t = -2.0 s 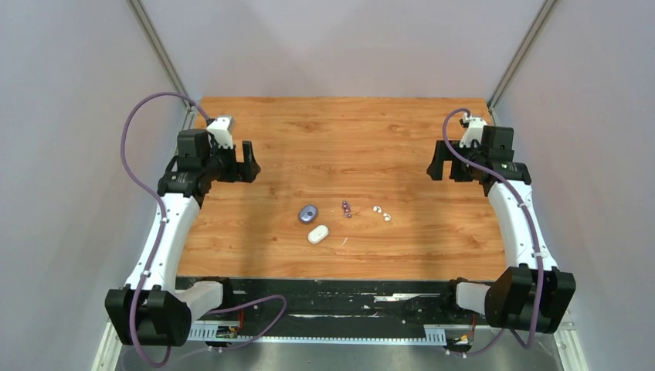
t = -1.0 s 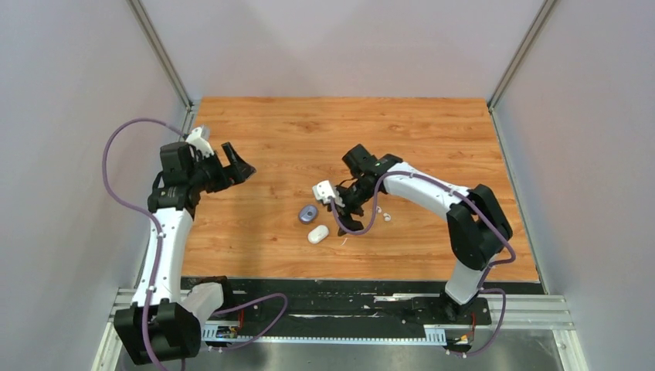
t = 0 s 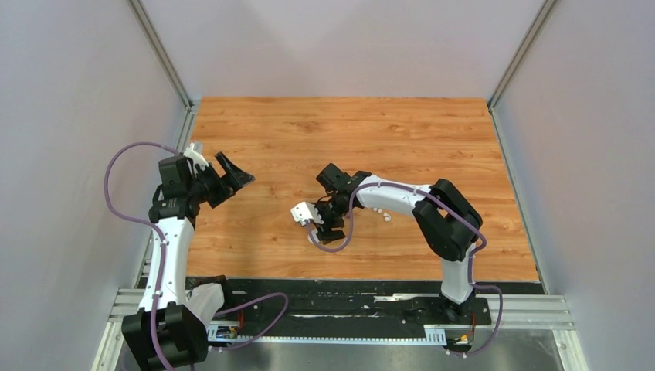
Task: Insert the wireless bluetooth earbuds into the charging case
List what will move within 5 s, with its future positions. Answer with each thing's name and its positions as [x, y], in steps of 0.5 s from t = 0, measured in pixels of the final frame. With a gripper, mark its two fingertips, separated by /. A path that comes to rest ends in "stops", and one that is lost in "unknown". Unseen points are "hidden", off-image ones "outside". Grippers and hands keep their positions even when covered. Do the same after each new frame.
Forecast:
white charging case: [318, 235] hidden hidden [330, 122] [340, 97] [372, 182] [383, 242] stops
robot's left gripper: [234, 191]/[252, 177] [235, 192]/[252, 177] [239, 187]/[255, 174] [269, 140]/[281, 147] [293, 119]/[307, 141] [283, 141]/[303, 154] [268, 181]/[291, 185] [284, 194]/[304, 197] [302, 198]/[317, 204] stops
robot's right gripper: [324, 244]/[315, 226] [318, 248]/[309, 231] [310, 225]/[308, 215] [327, 106]/[326, 99] [339, 91]/[337, 83] [350, 193]/[356, 184] [371, 248]/[373, 237] [377, 233]/[385, 209] [386, 259]/[393, 236] [380, 255]/[385, 235] [380, 256]/[384, 238]

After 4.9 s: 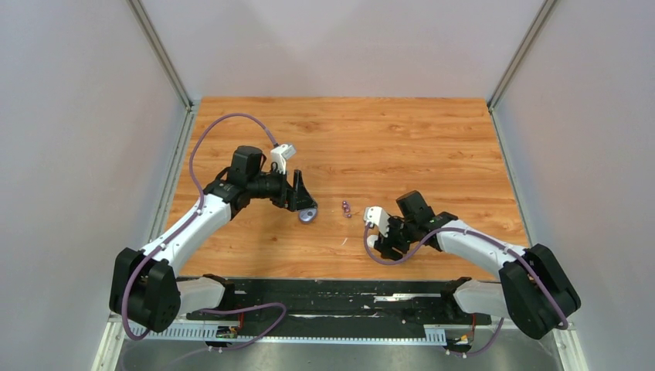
white charging case: [379, 243] [378, 242] [358, 166] [350, 159] [345, 156] [343, 155] [342, 151] [342, 150] [336, 161] [325, 172] [327, 171]
robot's left gripper: [302, 199]/[317, 205] [303, 197]/[318, 203] [313, 154]/[325, 170] [321, 148]/[330, 169] [326, 148]/[333, 167] [335, 148]/[338, 161] [338, 151]/[340, 158] [339, 150]/[341, 156] [329, 162]/[330, 170] [321, 170]/[321, 180] [322, 170]/[322, 180]
robot's right gripper: [381, 257]/[384, 239] [380, 250]/[382, 240] [360, 174]/[364, 161] [349, 165]/[352, 152] [346, 166]/[350, 153] [344, 164]/[348, 152] [342, 159]/[346, 147] [338, 168]/[347, 142] [347, 173]/[356, 136] [336, 192]/[338, 165] [328, 186]/[327, 170]

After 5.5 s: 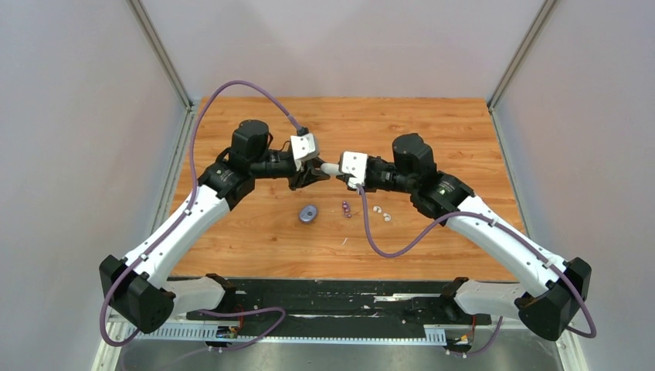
robot's left gripper: [328, 167]/[329, 175] [329, 164]/[331, 172] [327, 166]/[328, 175] [325, 168]/[326, 176] [324, 165]/[325, 174] [323, 169]/[323, 178] [327, 175]/[329, 182] [328, 176]/[329, 183] [329, 178]/[330, 185] [323, 165]/[329, 188] [324, 156]/[328, 170]
robot's right gripper: [335, 177]/[336, 168] [326, 173]/[329, 160] [325, 184]/[328, 159] [328, 174]/[329, 167] [332, 170]/[333, 162] [343, 155]/[349, 142] [350, 164]/[354, 146] [343, 180]/[345, 163] [343, 179]/[344, 171] stops

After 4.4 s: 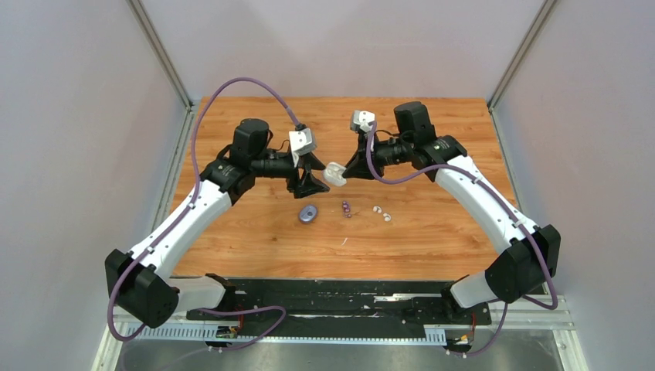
white charging case: [335, 174] [333, 177] [330, 176] [328, 175] [327, 175] [324, 172] [322, 169] [320, 167] [322, 168] stops
robot's left gripper: [325, 168]/[329, 188] [323, 155]/[328, 170] [327, 161]/[330, 169] [328, 165]/[328, 167] [327, 169]/[327, 169] [319, 161]/[319, 161] [314, 158]/[314, 158] [315, 156]/[315, 156] [315, 156]/[315, 156] [313, 154]/[322, 172] [320, 152]/[326, 162]
robot's right gripper: [344, 174]/[344, 172] [342, 176]/[342, 174] [340, 175]/[340, 173] [337, 173]/[337, 171] [336, 176]/[341, 162] [352, 165]/[357, 156] [339, 165]/[338, 159] [332, 164]/[331, 160] stops

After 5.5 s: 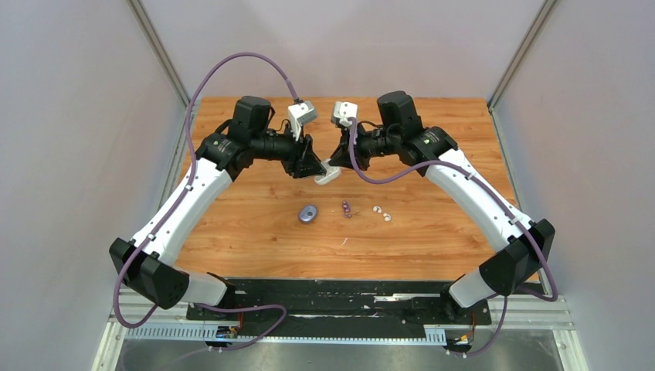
white charging case: [326, 172] [326, 174] [325, 174] [322, 176] [309, 171] [298, 174] stops
robot's left gripper: [321, 163]/[327, 171] [321, 165]/[324, 170] [324, 168]/[324, 169] [322, 170]/[322, 170] [307, 164]/[307, 164] [297, 167]/[297, 167] stops
robot's right gripper: [330, 163]/[330, 161] [328, 165]/[329, 163] [329, 166]/[330, 164] [329, 167]/[330, 160] [358, 167]/[367, 158] [384, 223]/[390, 219] [382, 214]/[387, 210] [383, 218]/[391, 214] stops

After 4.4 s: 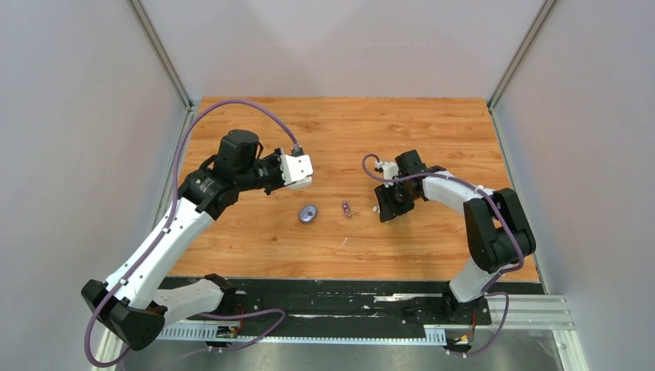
white charging case: [298, 178] [298, 178] [299, 179] [308, 178] [322, 179] [329, 174] hidden hidden hidden hidden hidden
white earbud: hidden [384, 216] [384, 216] [382, 185] [364, 163] [341, 170] [356, 170] hidden hidden hidden [377, 236]
robot's left gripper: [297, 172]/[297, 172] [297, 172]/[297, 172] [297, 173]/[297, 173] [301, 176]/[301, 176] [321, 172]/[321, 172] [329, 166]/[329, 166] [323, 166]/[323, 166] [317, 155]/[317, 155] [316, 164]/[316, 164] [313, 175]/[313, 175] [309, 176]/[309, 176]
robot's right gripper: [382, 220]/[391, 216] [386, 222]/[392, 218] [385, 221]/[389, 218] [388, 205]/[390, 203] [367, 161]/[369, 157] [341, 174]/[342, 170] [356, 172]/[357, 168] [363, 178]/[364, 174] [376, 216]/[377, 213] [407, 251]/[407, 247] [384, 242]/[385, 239]

